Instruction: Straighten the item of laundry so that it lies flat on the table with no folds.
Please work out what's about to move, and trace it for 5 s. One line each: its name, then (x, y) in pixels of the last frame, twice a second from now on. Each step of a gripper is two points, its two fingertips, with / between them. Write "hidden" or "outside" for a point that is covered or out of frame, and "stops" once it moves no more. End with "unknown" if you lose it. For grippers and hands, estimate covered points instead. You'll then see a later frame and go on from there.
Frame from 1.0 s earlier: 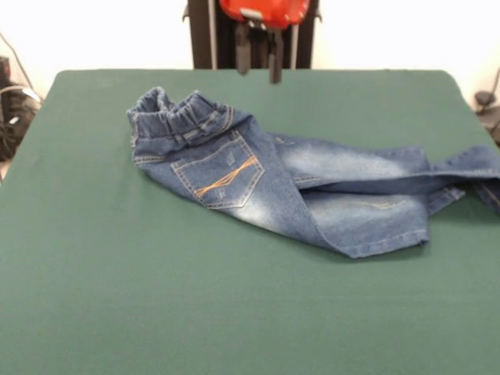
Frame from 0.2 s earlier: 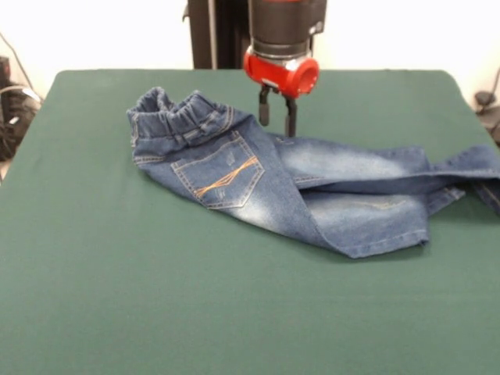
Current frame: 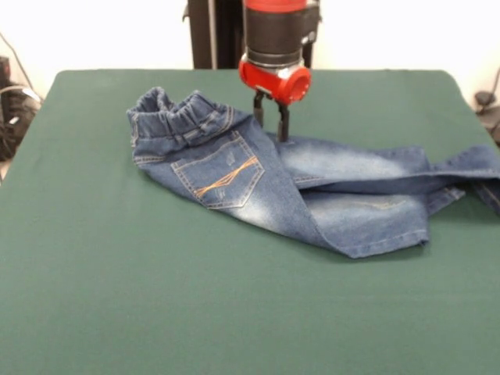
blue denim jeans: (294, 177) (294, 177) (290, 178) (281, 183) (274, 187) (273, 190) (274, 191) (275, 191) (275, 190) (270, 188) (264, 187)
robot gripper: (259, 128)/(283, 141) (242, 129)/(267, 144) (225, 134)/(248, 150) (199, 145)/(222, 161) (183, 152)/(206, 168) (192, 153)/(210, 171) (205, 154)/(220, 173) (210, 157)/(230, 175) (204, 157)/(230, 174) (183, 158)/(212, 174) (170, 159)/(198, 176)

